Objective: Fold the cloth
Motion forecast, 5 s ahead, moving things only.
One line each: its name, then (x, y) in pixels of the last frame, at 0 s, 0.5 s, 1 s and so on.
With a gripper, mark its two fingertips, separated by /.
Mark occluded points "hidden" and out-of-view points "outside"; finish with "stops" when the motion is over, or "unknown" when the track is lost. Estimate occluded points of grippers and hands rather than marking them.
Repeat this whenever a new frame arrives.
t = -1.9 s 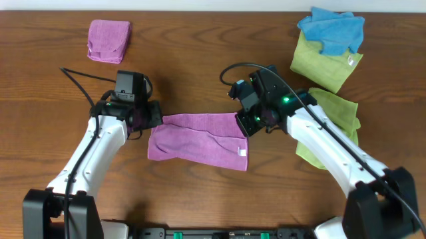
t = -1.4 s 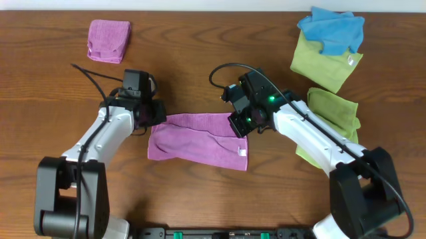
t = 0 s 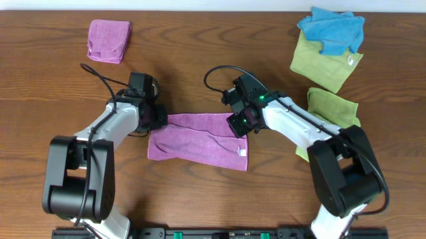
purple cloth with white tag: (199, 140) (199, 137) (201, 134) (201, 133) (202, 126) (205, 113) (208, 100) stops
robot's left gripper: (159, 122)/(160, 122) (155, 119)/(155, 119) (160, 112)/(160, 112) (160, 113)/(160, 113) (164, 103)/(164, 103) (169, 82)/(169, 82) (167, 84)/(169, 84) (161, 76)/(170, 76) (160, 104)/(165, 103) (152, 89)/(160, 89) (151, 106)/(171, 103)
robot's right gripper: (235, 127)/(235, 127) (235, 124)/(235, 124) (237, 120)/(237, 120) (237, 120)/(237, 120) (233, 112)/(233, 112) (237, 90)/(237, 90) (239, 89)/(246, 87) (239, 85)/(254, 81) (249, 106)/(263, 102) (259, 100)/(279, 93) (250, 116)/(269, 110)

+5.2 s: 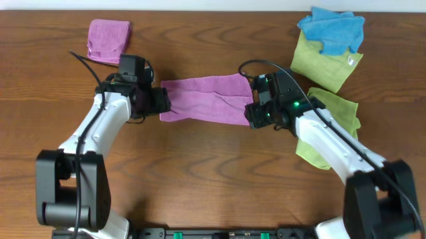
robot's right gripper: (245, 114)/(262, 109) (242, 110)/(256, 106) (245, 108)/(253, 106) (246, 108)/(246, 108) (241, 109)/(249, 107) (239, 110)/(247, 108) (244, 108)/(259, 105) (245, 107)/(253, 106) (247, 108)/(250, 108) (248, 102)/(248, 102) (251, 104)/(251, 104)

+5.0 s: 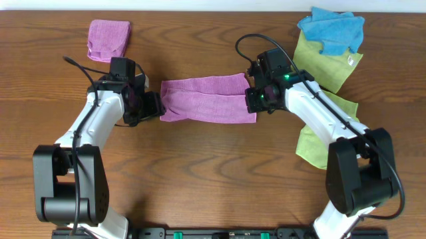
purple cloth with white tag: (209, 100) (209, 100) (209, 100) (209, 101) (209, 107) (210, 115) (210, 117) stops
robot's left gripper: (148, 115)/(165, 110) (154, 105)/(170, 100) (162, 103)/(175, 98) (171, 105)/(171, 105) (165, 117)/(167, 116) (153, 131)/(168, 125) (159, 106)/(160, 106) (166, 104)/(167, 104) stops
robot's right gripper: (251, 104)/(251, 104) (251, 104)/(251, 104) (251, 104)/(251, 104) (252, 106)/(252, 106) (260, 112)/(260, 112) (243, 129)/(262, 122) (244, 111)/(244, 111) (225, 105)/(225, 105) (214, 114)/(214, 114) (218, 117)/(218, 117) (222, 116)/(222, 116)

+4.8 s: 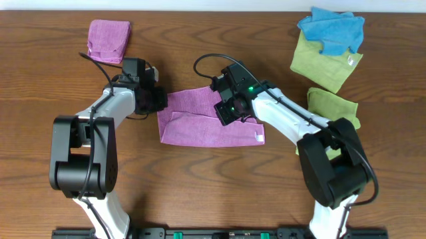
purple cloth with white tag: (210, 117) (210, 122) (209, 125) (208, 127) (207, 126) (206, 125) (207, 125) (210, 119) (215, 107) (216, 104) (216, 104)
robot's left gripper: (165, 103)/(165, 103) (165, 103)/(165, 102) (165, 103)/(165, 103) (164, 104)/(165, 104) (164, 103)/(164, 103) (163, 102)/(163, 102) (166, 103)/(166, 103) (170, 99)/(170, 99) (167, 78)/(168, 78) (171, 83)/(171, 83) (173, 85)/(173, 85)
robot's right gripper: (221, 114)/(221, 114) (227, 126)/(227, 126) (227, 140)/(227, 140) (217, 150)/(217, 150) (215, 146)/(220, 143) (228, 109)/(228, 109) (229, 107)/(229, 107) (227, 101)/(227, 101) (236, 83)/(236, 83) stops

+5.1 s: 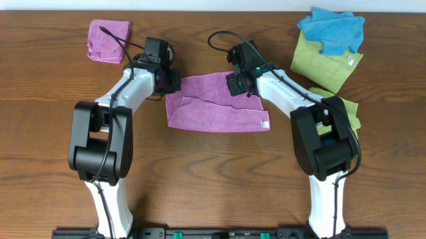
purple cloth with white tag: (216, 104) (215, 102) (210, 98) stops
robot's left gripper: (172, 85)/(173, 85) (173, 85)/(173, 85) (165, 78)/(166, 78) (165, 69)/(165, 69) (157, 70)/(157, 70) (163, 92)/(177, 91) (166, 92)/(185, 90) (166, 92)/(185, 89) (166, 91)/(185, 89) (164, 87)/(182, 85) (173, 89)/(187, 85)
robot's right gripper: (236, 83)/(236, 83) (236, 83)/(236, 83) (233, 82)/(233, 82) (231, 72)/(231, 72) (251, 83)/(251, 83) (257, 114)/(269, 110) (255, 115)/(264, 112) (253, 114)/(260, 112) (256, 113)/(256, 113) (253, 120)/(253, 120) (252, 115)/(252, 115)

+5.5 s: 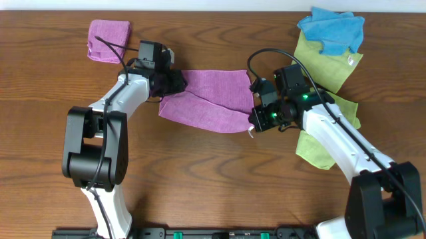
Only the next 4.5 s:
purple cloth with white tag: (208, 100) (208, 102) (208, 106) (208, 112) (208, 114) (208, 114) (207, 118) stops
robot's left gripper: (176, 86)/(186, 83) (179, 90)/(182, 89) (178, 90)/(183, 88) (179, 89)/(183, 88) (179, 89)/(181, 88) (181, 93)/(182, 92) (180, 102)/(180, 101) (178, 108)/(178, 108) (177, 102)/(177, 102) (176, 96)/(176, 96)
robot's right gripper: (249, 120)/(249, 120) (249, 128)/(249, 128) (247, 142)/(247, 142) (246, 160)/(257, 150) (237, 129)/(237, 128) (242, 106)/(242, 106) (247, 99)/(247, 99) (240, 95)/(240, 95) (235, 89)/(235, 89) (239, 82)/(239, 82)

